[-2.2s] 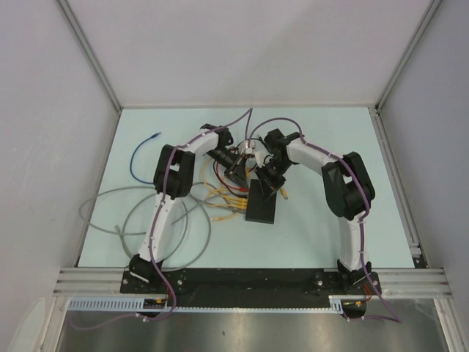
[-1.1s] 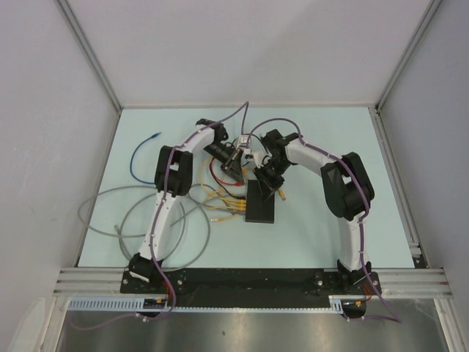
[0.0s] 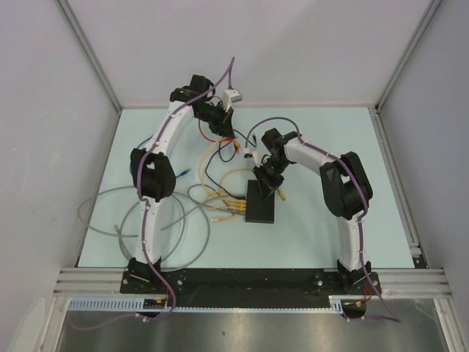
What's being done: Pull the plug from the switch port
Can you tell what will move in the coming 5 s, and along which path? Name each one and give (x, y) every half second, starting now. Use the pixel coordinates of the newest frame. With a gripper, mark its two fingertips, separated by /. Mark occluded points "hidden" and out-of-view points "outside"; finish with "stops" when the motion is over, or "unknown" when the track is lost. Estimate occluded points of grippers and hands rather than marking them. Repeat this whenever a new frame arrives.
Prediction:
red ethernet cable: (215, 129) (182, 146) stops
yellow ethernet cable: (218, 168) (212, 170) (212, 170) (212, 170) (211, 170) (207, 169) stops
robot's left gripper: (234, 137)/(234, 137) (194, 132)/(202, 138) (224, 134)/(231, 140) (236, 177)/(241, 181) (242, 185)/(247, 188) (238, 183)/(244, 185) (232, 183)/(238, 185) (235, 186)/(239, 187) (236, 191)/(239, 190) stops
robot's right gripper: (264, 198)/(264, 198) (264, 196)/(264, 196) (264, 196)/(264, 196) (268, 194)/(268, 194) (280, 202)/(280, 202) (269, 189)/(269, 189) (259, 174)/(259, 174) (254, 191)/(254, 191) stops

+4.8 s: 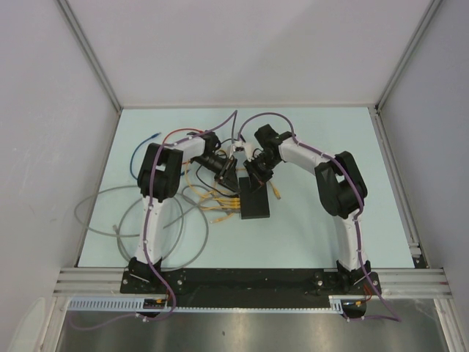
robot's left gripper: (239, 192)/(241, 192) (239, 192)/(240, 192) (235, 191)/(237, 190) (237, 191)/(238, 191) (238, 193)/(239, 192) (238, 191)/(238, 191) (238, 191)/(238, 191) (235, 192)/(235, 192) (234, 186)/(234, 186) (231, 182)/(231, 182) (228, 176)/(229, 177)

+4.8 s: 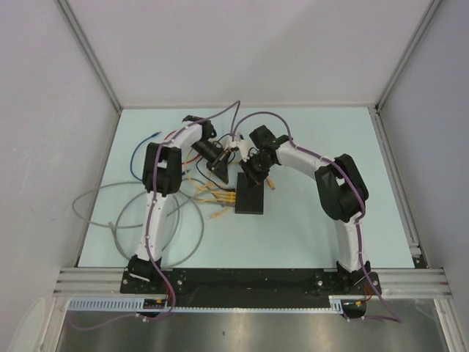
long grey ethernet cable: (144, 216) (143, 216) (142, 218) (133, 213) (119, 204) (112, 195) (122, 184) (126, 184) (129, 183) stops
robot's left gripper: (228, 182)/(228, 182) (216, 166)/(221, 173) (192, 191)/(198, 203) (183, 200)/(185, 203) (145, 200)/(145, 200) (141, 181)/(141, 181) (147, 161)/(156, 166) (215, 152)/(222, 159) (233, 178)/(238, 181) (235, 185)/(238, 187) (236, 190)/(238, 190)

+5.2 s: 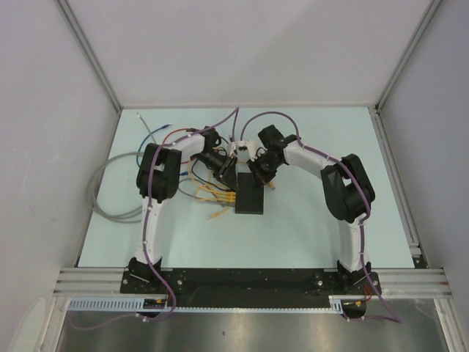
black ethernet cable: (213, 161) (213, 161) (212, 161) (212, 161) (212, 161) (212, 161) (212, 161) (212, 162) (207, 155) (186, 142) (174, 148)
robot's left gripper: (237, 190)/(239, 190) (235, 190)/(237, 190) (232, 190)/(233, 190) (233, 191)/(234, 191) (233, 191)/(234, 191) (233, 191)/(235, 191) (235, 194)/(236, 194) (233, 193)/(234, 193) (227, 181)/(228, 181) (204, 154)/(204, 154) (191, 156)/(196, 162)

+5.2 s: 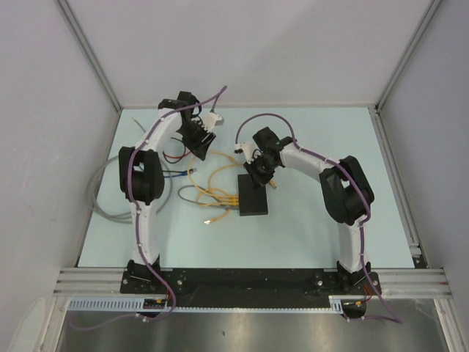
robot's left gripper: (199, 153)/(205, 159) (226, 169)/(231, 174) (241, 180)/(244, 181) (244, 172)/(248, 174) (238, 180)/(241, 182) (244, 191)/(247, 192) (243, 191)/(246, 192) (242, 192)/(243, 192) (243, 192)/(243, 192) (242, 192)/(242, 192) (241, 188)/(242, 188)

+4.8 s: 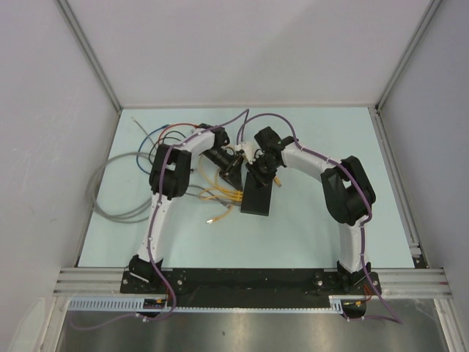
yellow ethernet cable: (217, 169) (217, 169) (217, 169) (217, 169) (218, 169) (218, 169) (215, 169) (194, 152) (175, 150) (167, 154) (167, 154)
robot's left gripper: (242, 190)/(242, 190) (241, 190)/(243, 189) (242, 192)/(243, 192) (244, 193)/(244, 193) (244, 193)/(244, 193) (244, 192)/(244, 192) (239, 192)/(239, 192) (229, 168)/(229, 168) (195, 146)/(200, 146) (224, 158)/(228, 161) (221, 167)/(225, 169)
robot's right gripper: (257, 188)/(257, 188) (257, 188)/(257, 188) (257, 188)/(257, 188) (258, 189)/(258, 189) (258, 189)/(258, 189) (258, 189)/(258, 189) (258, 189)/(258, 189) (259, 189)/(259, 189) (259, 189)/(259, 189) (269, 190)/(269, 190) (273, 222)/(273, 222)

